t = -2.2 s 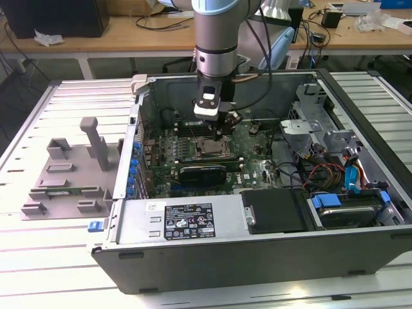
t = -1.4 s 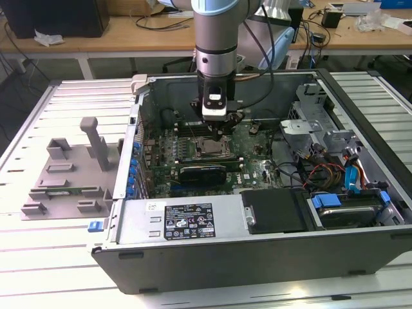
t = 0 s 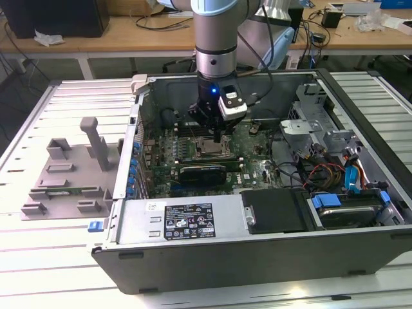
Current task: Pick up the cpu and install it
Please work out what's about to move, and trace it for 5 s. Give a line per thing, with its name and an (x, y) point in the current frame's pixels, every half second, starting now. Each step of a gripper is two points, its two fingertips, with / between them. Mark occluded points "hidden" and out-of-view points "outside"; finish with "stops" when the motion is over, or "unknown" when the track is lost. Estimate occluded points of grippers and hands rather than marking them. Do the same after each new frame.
gripper: (218, 141)/(218, 141) (218, 143)/(218, 143) (215, 143)/(214, 143) (214, 143)/(214, 143) (210, 145)/(210, 145) (202, 146)/(202, 146) (198, 149)/(198, 149) (200, 149)/(199, 149) (202, 149)/(201, 149) stops

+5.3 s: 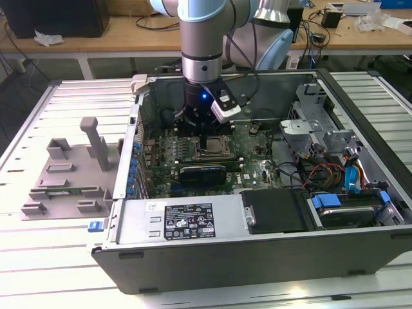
gripper: (203, 147)/(203, 147) (203, 143)/(203, 143) (204, 142)/(204, 142) (208, 142)/(208, 142) (213, 142)/(213, 142) (213, 140)/(213, 140) (213, 139)/(213, 139) (213, 139)/(213, 139) (213, 139)/(213, 139) (213, 136)/(213, 136) (214, 131)/(213, 131)

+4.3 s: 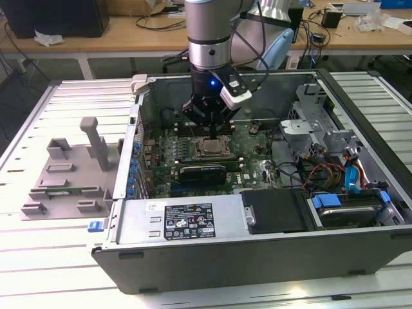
gripper: (213, 138)/(213, 138) (214, 134)/(213, 134) (214, 128)/(214, 128) (214, 127)/(214, 127) (207, 128)/(207, 128) (207, 128)/(206, 128) (200, 128)/(200, 128) (190, 128)/(190, 128) (182, 126)/(182, 126) (180, 119)/(180, 119) (180, 119)/(180, 119)

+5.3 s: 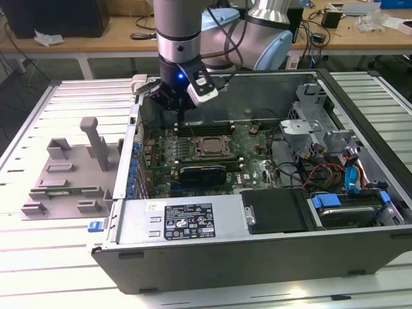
thin metal CPU socket lever: (192, 131) (196, 131) (201, 130) (207, 131) stops
gripper: (182, 119)/(182, 119) (190, 119)/(190, 119) (203, 119)/(203, 119) (205, 119)/(204, 119) (209, 120)/(209, 120) (212, 121)/(211, 121) (213, 122)/(213, 122) (214, 125)/(213, 125) stops

